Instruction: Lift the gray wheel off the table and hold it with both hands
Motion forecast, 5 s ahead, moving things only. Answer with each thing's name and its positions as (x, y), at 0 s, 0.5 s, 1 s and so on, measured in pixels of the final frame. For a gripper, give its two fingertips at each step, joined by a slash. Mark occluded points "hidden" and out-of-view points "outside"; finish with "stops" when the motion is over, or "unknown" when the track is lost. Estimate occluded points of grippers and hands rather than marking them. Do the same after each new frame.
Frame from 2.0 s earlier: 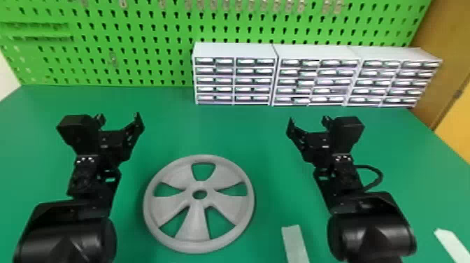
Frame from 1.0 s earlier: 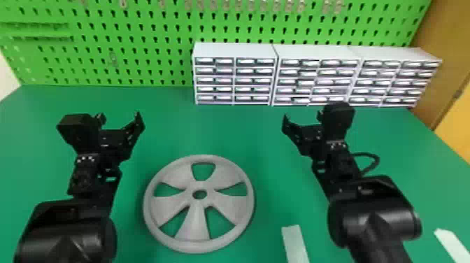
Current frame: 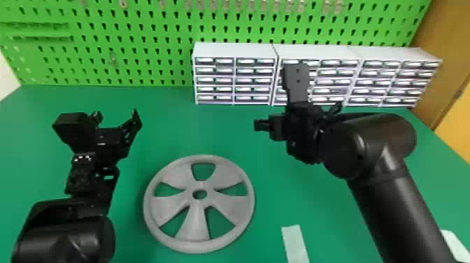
gray five-spoke wheel: (199, 202) (199, 202) (199, 202) (199, 202) (199, 202) (199, 202) (200, 202) (202, 202) (204, 198) (200, 179) (200, 159)
robot's right gripper: (260, 120)/(290, 117) (241, 145)/(270, 139) (233, 165)/(261, 159) (233, 175)/(260, 169) (235, 180)/(261, 174) (236, 182)/(261, 175) (240, 185)/(257, 180) (248, 184)/(252, 183) (248, 180)/(252, 179) (244, 165)/(248, 164) (239, 139)/(243, 139)

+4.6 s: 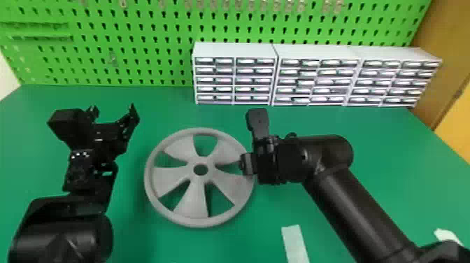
gray five-spoke wheel: (200, 176) (200, 155) (200, 134) (206, 127) (213, 119) (218, 110) (216, 109) (214, 106) (211, 102) (206, 101) (203, 101)
robot's left gripper: (101, 105)/(133, 103) (100, 104)/(133, 102) (101, 104)/(134, 102) (104, 101)/(137, 99) (112, 98)/(146, 93) (121, 104)/(154, 99) (128, 115)/(160, 110) (140, 137)/(170, 133) (140, 140)/(169, 136) (136, 132)/(164, 128) (145, 128)/(172, 124)
robot's right gripper: (244, 162)/(248, 161) (239, 133)/(243, 133) (244, 117)/(248, 116) (255, 112)/(259, 112) (266, 104)/(270, 104) (271, 100)/(276, 100) (270, 97)/(275, 97) (269, 94)/(274, 94) (268, 90)/(273, 90) (263, 89)/(268, 89) (260, 88)/(265, 88)

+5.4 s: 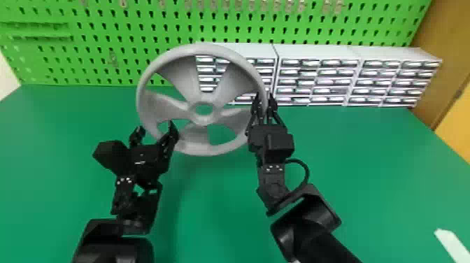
robot's left gripper: (146, 124)/(173, 120) (151, 125)/(167, 122) (154, 128)/(160, 126) (153, 125)/(159, 123) (150, 122)/(156, 120) stops
robot's right gripper: (260, 88)/(265, 88) (261, 88)/(266, 88) (262, 88)/(268, 88) (261, 88)/(266, 88) (260, 89)/(265, 89) (261, 89)/(266, 89) (261, 92)/(266, 92) (261, 95)/(266, 95) stops

